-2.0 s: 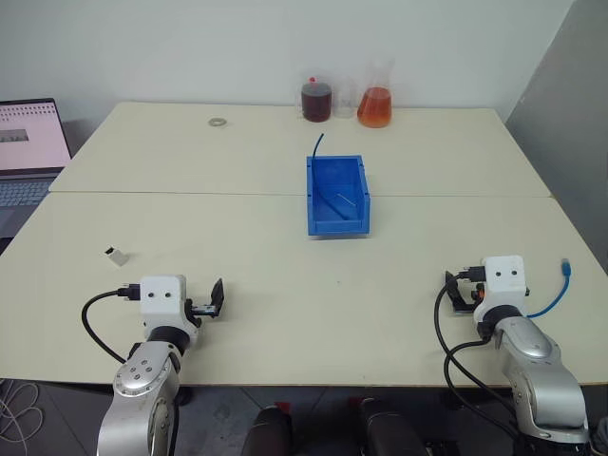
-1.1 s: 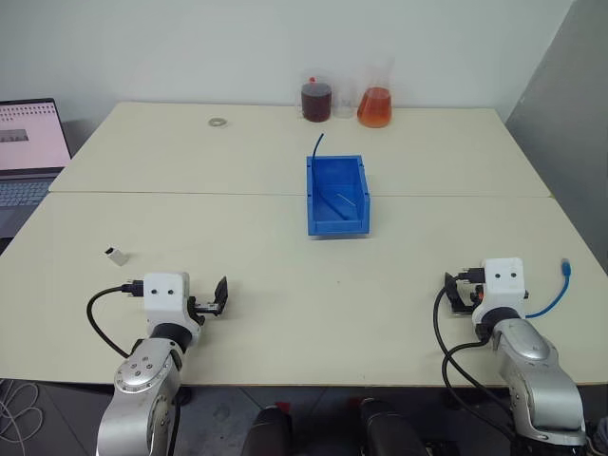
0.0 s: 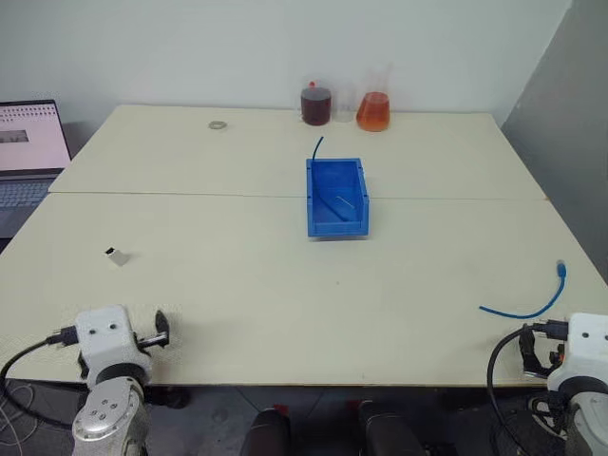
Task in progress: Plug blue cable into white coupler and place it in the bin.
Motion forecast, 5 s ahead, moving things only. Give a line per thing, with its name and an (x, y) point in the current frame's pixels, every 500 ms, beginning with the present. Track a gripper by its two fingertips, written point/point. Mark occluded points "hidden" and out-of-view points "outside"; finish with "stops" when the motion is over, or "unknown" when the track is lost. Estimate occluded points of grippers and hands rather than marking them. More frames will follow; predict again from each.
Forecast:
blue network cable: (541, 310) (541, 310) (541, 310) (541, 310) (561, 320) (505, 300) (367, 277) (347, 287) stops
white coupler: (117, 256) (118, 258) (119, 260) (119, 260) (119, 260) (111, 265) (123, 256) (105, 268) (103, 269) (106, 267) (109, 264)
left gripper: (103, 320)/(159, 310) (308, 234)/(334, 273) (397, 262)/(405, 311) (399, 264)/(406, 313) (393, 260)/(401, 308) (313, 238)/(333, 280) (223, 303)/(263, 316) (226, 317)/(269, 326) (192, 307)/(239, 312) (129, 288)/(184, 287) (148, 280)/(200, 284)
right gripper: (524, 324)/(581, 326) (553, 291)/(594, 288) (551, 284)/(581, 277) (551, 284)/(568, 279) (552, 291)/(556, 286) (458, 276)/(459, 271) (325, 258)/(327, 255) (303, 280)/(304, 274) (309, 279)/(309, 257) (324, 264)/(324, 230) (336, 253)/(338, 214)

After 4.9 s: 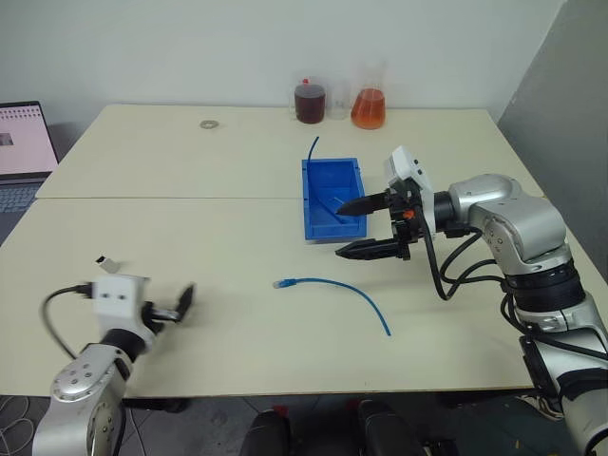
blue network cable: (343, 287) (346, 287) (350, 287) (361, 281) (406, 235) (451, 190) (464, 187) (465, 192) (457, 188) (445, 173) (410, 170)
white coupler: (108, 265) (113, 261) (117, 258) (119, 256) (115, 257) (112, 259) (111, 259) (111, 259) (111, 260) (111, 259) (119, 254)
left gripper: (136, 280)/(193, 283) (195, 281)/(230, 286) (253, 281)/(267, 290) (296, 277)/(297, 285) (327, 249)/(329, 256) (358, 221)/(361, 227) (367, 219)/(370, 225) (369, 222)/(373, 228) (355, 223)/(363, 235) (279, 243)/(305, 263) (123, 287)/(172, 275)
right gripper: (334, 253)/(335, 213) (344, 256)/(349, 216) (354, 259)/(363, 220) (361, 260)/(373, 223) (362, 238)/(371, 210) (363, 215)/(370, 197) (361, 214)/(365, 202) (361, 213)/(363, 207) (357, 209)/(358, 204) (349, 196)/(350, 191) (323, 199)/(324, 195)

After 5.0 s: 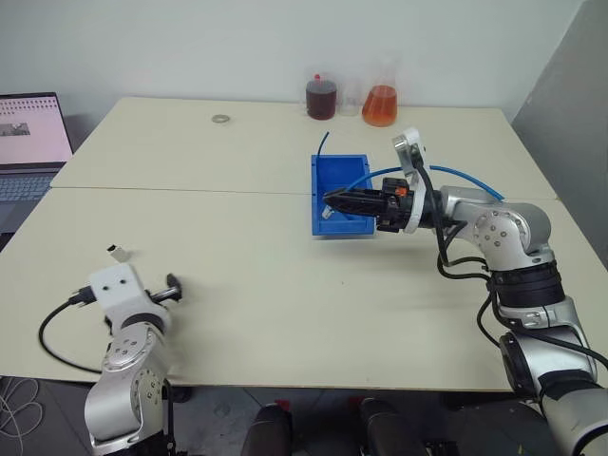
blue network cable: (410, 170) (410, 172) (421, 167) (422, 170) (427, 168) (428, 183) (409, 218) (389, 235) (383, 237) (379, 237) (376, 241)
white coupler: (119, 254) hidden hidden hidden hidden (293, 278) (320, 296) stops
left gripper: (123, 287)/(172, 275) (103, 270)/(152, 254) (93, 268)/(132, 250) (106, 263)/(128, 253) (187, 258)/(200, 260) (293, 275)/(301, 288) (322, 293)/(326, 308) stops
right gripper: (323, 199)/(324, 195) (327, 201)/(328, 196) (337, 190)/(338, 186) (338, 193)/(339, 188) (339, 196)/(340, 192) (339, 222)/(341, 216) (330, 265)/(331, 257) (317, 285)/(318, 278) (313, 286)/(314, 279) (311, 288)/(312, 280) (309, 292)/(310, 284)

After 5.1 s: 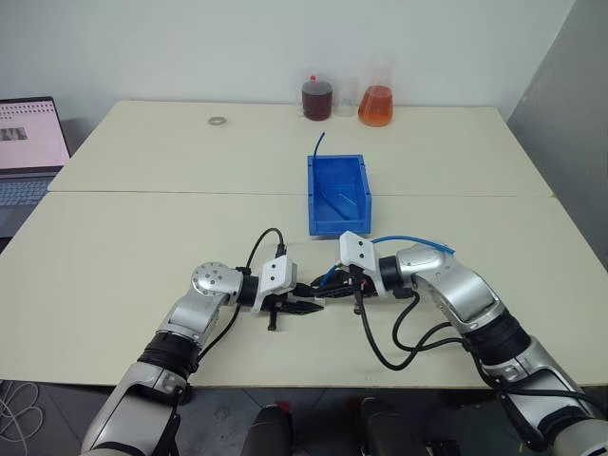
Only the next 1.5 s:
blue network cable: (375, 241) (371, 243) (386, 185) (392, 138)
white coupler: (319, 296) (318, 297) (315, 240) (317, 190)
left gripper: (321, 294)/(324, 308) (319, 294)/(322, 307) (301, 256)/(316, 279) (283, 211)/(313, 240)
right gripper: (309, 293)/(310, 285) (307, 294)/(308, 286) (310, 228)/(311, 222) (316, 172)/(317, 167)

